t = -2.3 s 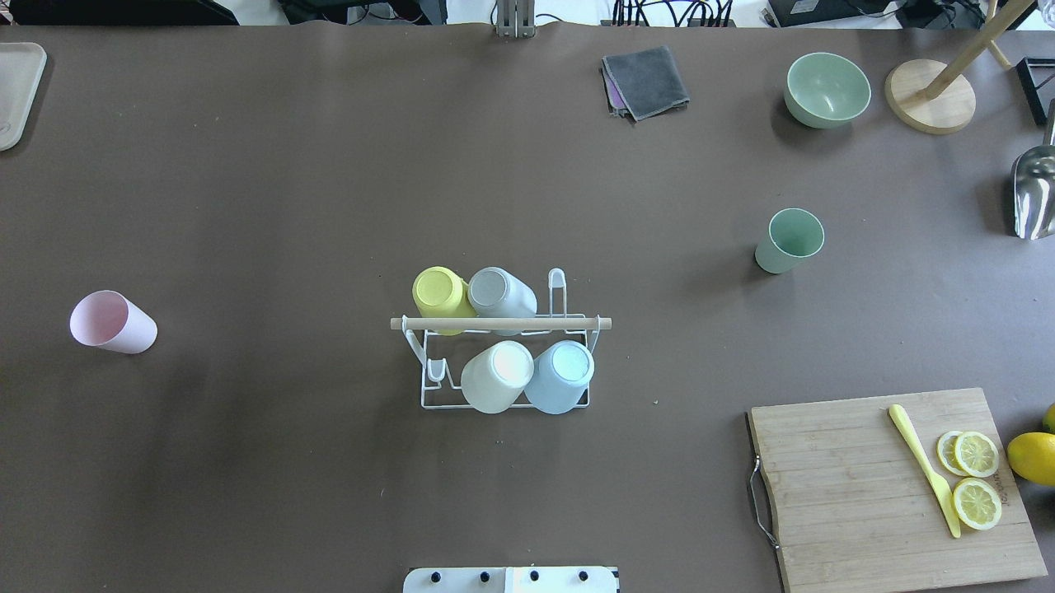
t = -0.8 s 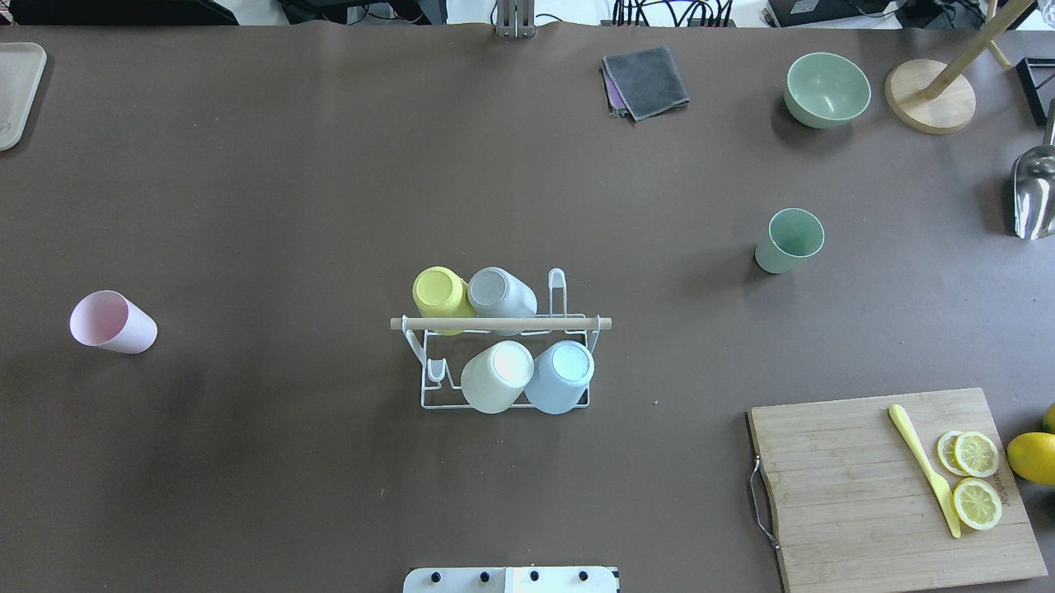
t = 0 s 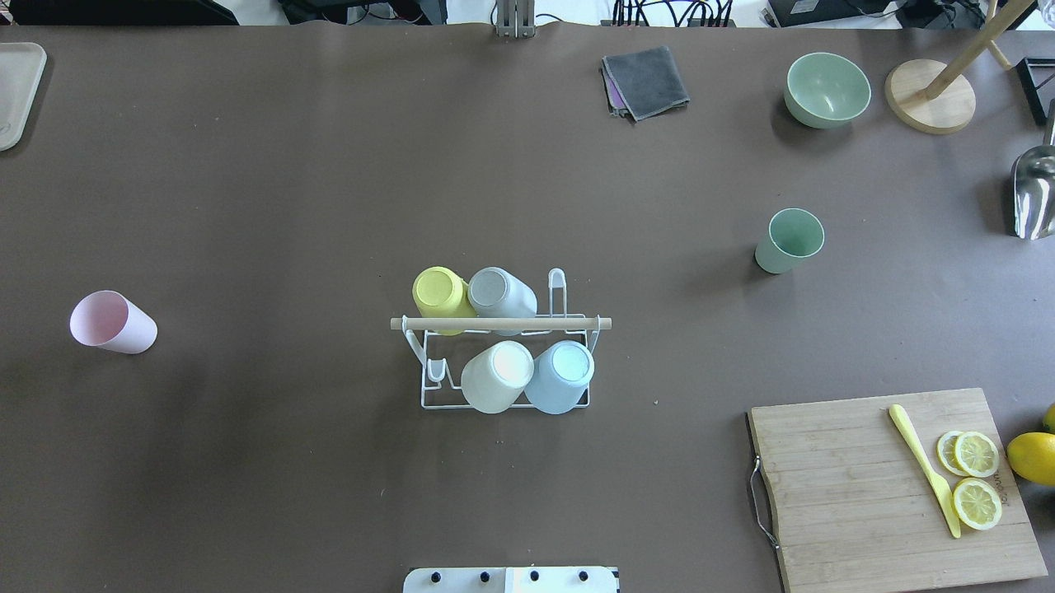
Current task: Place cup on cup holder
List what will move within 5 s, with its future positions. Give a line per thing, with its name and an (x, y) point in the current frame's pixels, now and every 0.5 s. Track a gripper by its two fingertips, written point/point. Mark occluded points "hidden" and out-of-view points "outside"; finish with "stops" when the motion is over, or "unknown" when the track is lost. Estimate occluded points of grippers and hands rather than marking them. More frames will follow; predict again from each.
robot's left gripper: outside outside outside outside outside/(39, 163) (82, 214)/(147, 227) (96, 233)/(153, 252) (106, 248)/(160, 267) (111, 272)/(163, 291) (107, 290)/(160, 308) (105, 305)/(159, 321)
robot's right gripper: outside outside outside (952, 200)/(1010, 170) (855, 211)/(905, 173) (774, 185)/(819, 146) (724, 190)/(759, 146) (722, 220)/(745, 172) (742, 249)/(756, 201) (761, 266)/(772, 218) (783, 281)/(792, 232)

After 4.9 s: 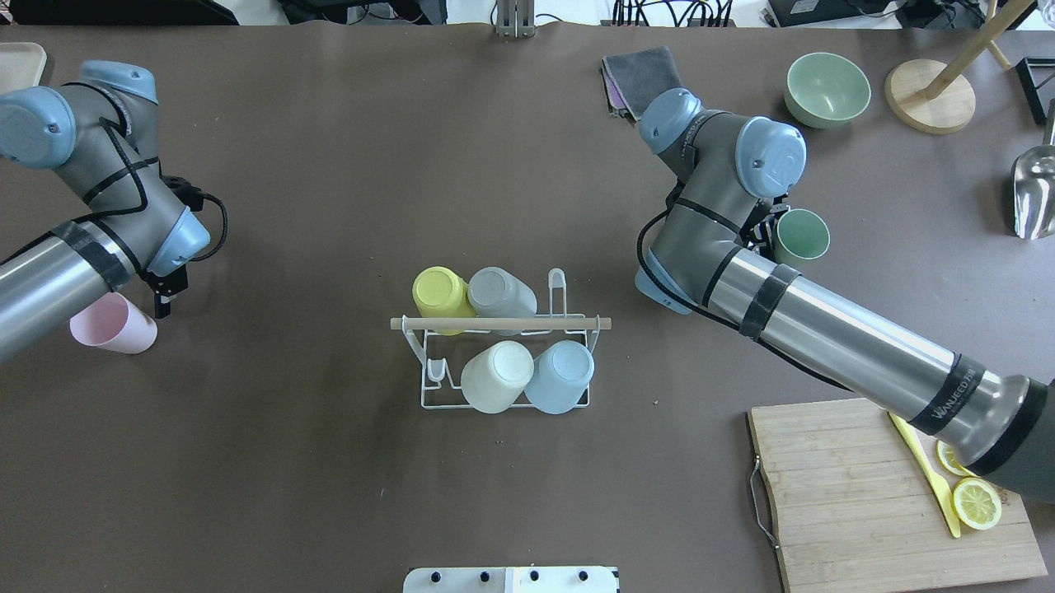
pink cup: (112, 323) (113, 323) (114, 323) (115, 323) (117, 324) (113, 323) (101, 301) (78, 246) (88, 195) (140, 149) (192, 104)
mint green cup: (796, 241) (809, 250) (835, 256) (882, 257) (934, 235) (968, 231) (961, 233) (946, 242) hidden hidden (885, 198)
robot's left gripper: (105, 301)/(159, 317) (103, 313)/(158, 329) (104, 320)/(159, 336) (103, 323)/(159, 338) (107, 327)/(159, 342) (108, 334)/(149, 345) (97, 309)/(139, 322) (70, 246)/(112, 263) (79, 184)/(117, 206) (105, 110)/(140, 141) (194, 69)/(227, 101)
robot's right gripper: (778, 277)/(788, 229) (798, 291)/(806, 241) (810, 292)/(816, 245) (854, 268)/(856, 232) (908, 245)/(906, 208) (938, 232)/(943, 195) (926, 231)/(932, 194) (897, 258)/(895, 221) (881, 256)/(876, 219) (871, 218)/(857, 182) (875, 210)/(860, 173)

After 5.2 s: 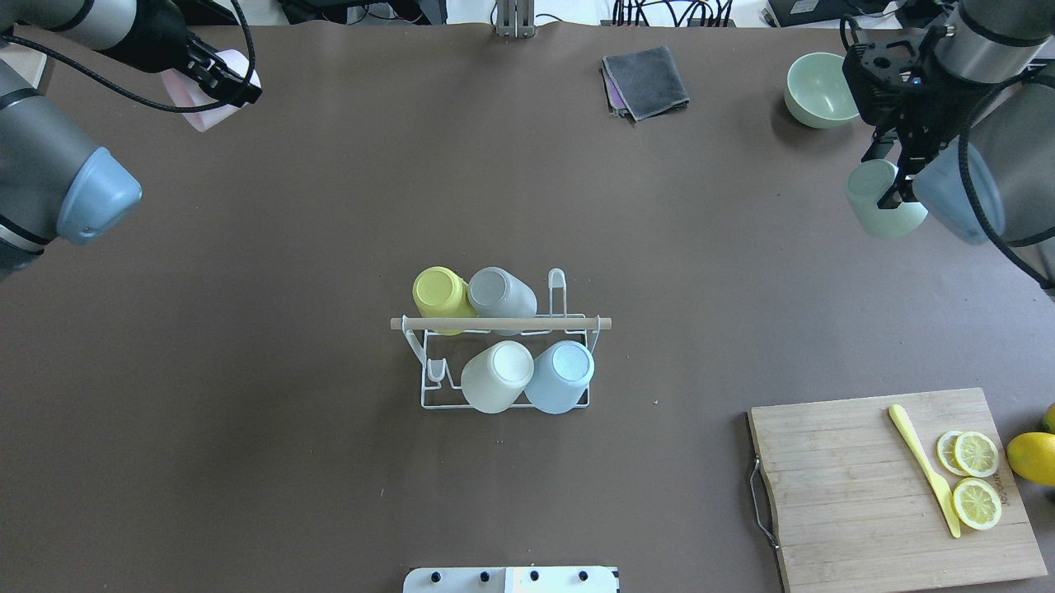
pink cup: (209, 89) (269, 113) (300, 153) (339, 191) (372, 250) (395, 303) (414, 348) (428, 348) stops
mint green cup: (885, 198) (873, 163) (824, 133) (776, 112) (667, 141) (597, 188) (559, 236) (543, 276) (548, 282) (552, 282) (558, 291)
robot's left gripper: (224, 64)/(257, 96) (280, 92)/(308, 124) (320, 135)/(338, 173) (349, 141)/(367, 184) (384, 200)/(409, 245) (401, 281)/(430, 328) (421, 305)/(449, 349) (435, 307)/(463, 351) stops
robot's right gripper: (880, 205)/(865, 166) (874, 167)/(868, 125) (825, 136)/(828, 92) (788, 111)/(799, 68) (671, 139)/(692, 99) (571, 196)/(596, 157) (548, 240)/(572, 200) (530, 285)/(554, 243) (536, 290)/(557, 247) (540, 289)/(561, 245) (542, 287)/(563, 239)

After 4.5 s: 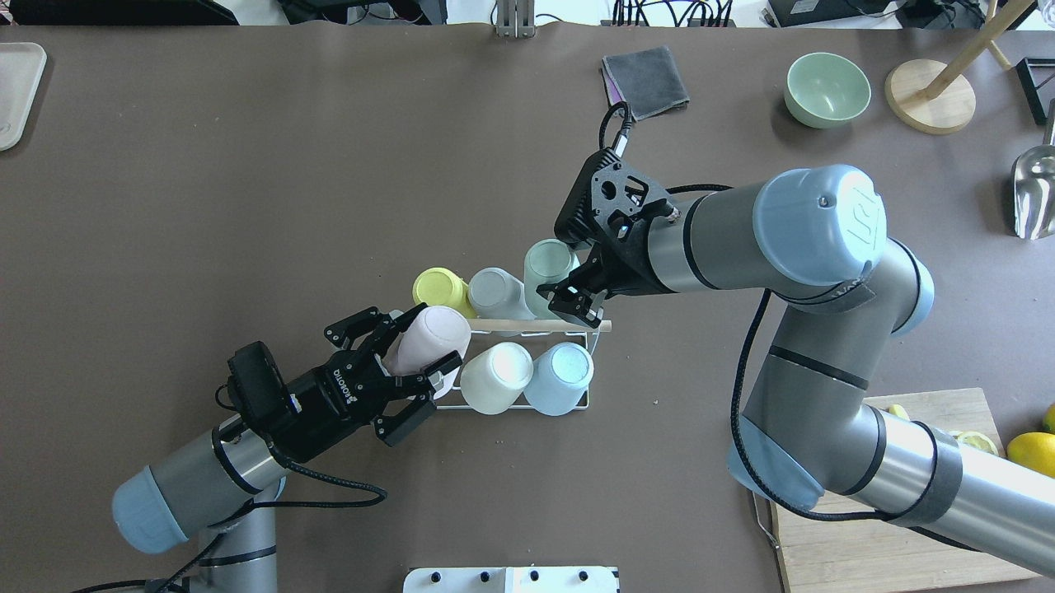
pink cup: (427, 349) (425, 351) (424, 359) (428, 373) stops
robot's left gripper: (432, 310)/(460, 353) (431, 312)/(459, 354) (420, 316)/(448, 359) (402, 313)/(440, 373) (415, 261)/(455, 323) (347, 131)/(385, 183) (163, 46)/(208, 87) (57, 119)/(111, 145) outside/(3, 210) outside outside
robot's right gripper: (540, 289)/(561, 246) (542, 287)/(563, 240) (543, 296)/(572, 230) (545, 296)/(574, 230) (565, 285)/(596, 221) (635, 255)/(672, 196) (751, 200)/(797, 153) (910, 188)/(971, 152) outside outside outside

